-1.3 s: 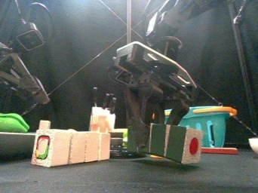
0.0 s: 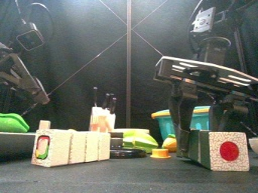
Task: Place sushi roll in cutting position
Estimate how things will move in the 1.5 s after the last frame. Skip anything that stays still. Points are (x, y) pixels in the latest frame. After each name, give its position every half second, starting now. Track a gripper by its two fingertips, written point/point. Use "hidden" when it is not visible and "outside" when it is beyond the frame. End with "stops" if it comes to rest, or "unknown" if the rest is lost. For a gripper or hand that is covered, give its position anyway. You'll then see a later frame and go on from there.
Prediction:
right gripper: (182, 157)/(210, 156) (182, 157)/(209, 157) (181, 159)/(212, 159) (176, 154)/(222, 159)

